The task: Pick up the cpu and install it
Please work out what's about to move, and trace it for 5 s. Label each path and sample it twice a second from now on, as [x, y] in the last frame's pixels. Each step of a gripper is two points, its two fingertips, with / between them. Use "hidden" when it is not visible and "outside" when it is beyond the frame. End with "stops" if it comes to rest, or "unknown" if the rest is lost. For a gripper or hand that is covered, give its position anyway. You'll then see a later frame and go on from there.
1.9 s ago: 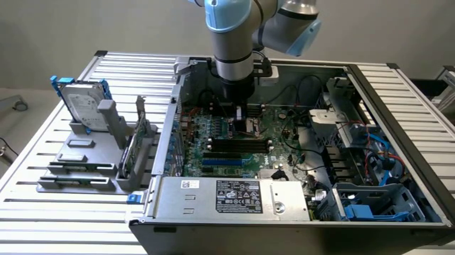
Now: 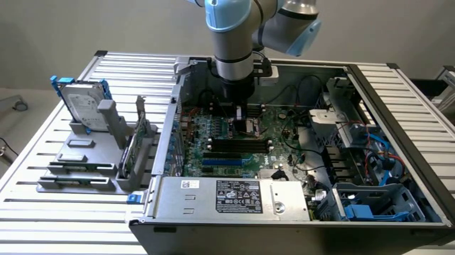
gripper: [243, 134]/[243, 121] [243, 134]/[243, 121] [243, 134]/[243, 121] [243, 134]/[243, 122] [243, 134]/[243, 122] [243, 134]/[243, 122] [243, 135]/[243, 120] [244, 133]/[243, 118] [244, 128]/[244, 113] [245, 124]/[245, 109] [245, 121]/[245, 110]

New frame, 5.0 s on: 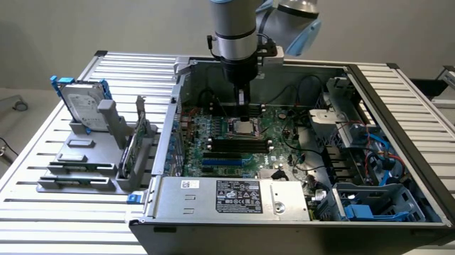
gripper: [245, 121]/[245, 110] [243, 117]/[243, 112] [235, 115]/[235, 113] [229, 115]/[229, 112] [229, 115]/[229, 112] [229, 115]/[229, 112] [229, 115]/[229, 112] [232, 114]/[232, 112] [241, 113]/[241, 111] [250, 110]/[250, 108] [260, 108]/[259, 106]

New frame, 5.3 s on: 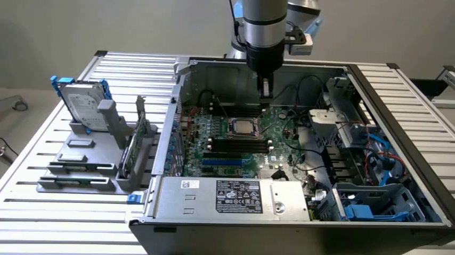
metal CPU socket retention frame: [262, 120] [262, 120] [262, 120] [262, 120] [262, 120] [262, 120] [260, 120] [258, 119] [250, 123] [244, 125] [244, 126]
gripper: [265, 107]/[265, 105] [274, 107]/[274, 105] [283, 108]/[283, 105] [285, 111]/[285, 108] [284, 113]/[284, 111] [282, 115]/[281, 112] [275, 115]/[275, 113] [269, 115]/[269, 113] [262, 115]/[261, 112] [254, 114]/[254, 112] [246, 114]/[246, 112]

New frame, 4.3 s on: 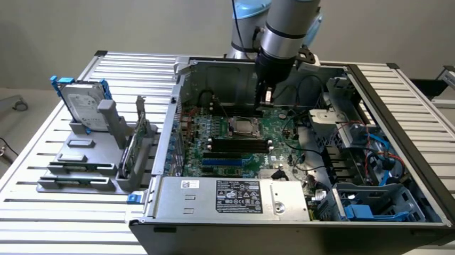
gripper: [257, 114]/[257, 112] [249, 114]/[249, 112] [242, 114]/[242, 111] [239, 114]/[239, 112] [237, 116]/[237, 114] [235, 118]/[235, 116] [233, 120]/[233, 118] stops

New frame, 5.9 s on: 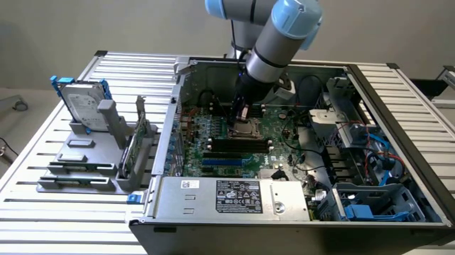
gripper: [231, 125]/[231, 123] [230, 125]/[231, 123] [230, 124]/[231, 122] [230, 123]/[230, 121] [229, 122]/[229, 120] [228, 122]/[228, 119] [226, 120]/[226, 118] [224, 118]/[224, 116] [219, 117]/[219, 115] [213, 117]/[213, 114] [209, 117]/[210, 115]

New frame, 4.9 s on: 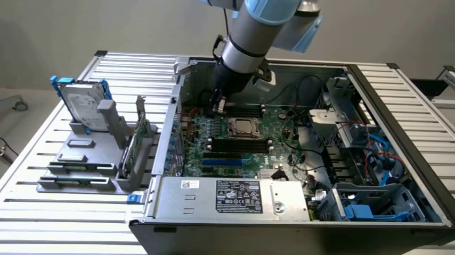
gripper: [210, 117]/[210, 115] [206, 115]/[206, 112] [203, 112]/[204, 110] [203, 111]/[204, 109] [204, 110]/[205, 108] [205, 110]/[206, 107] [206, 109]/[207, 106] [208, 108]/[209, 106] stops

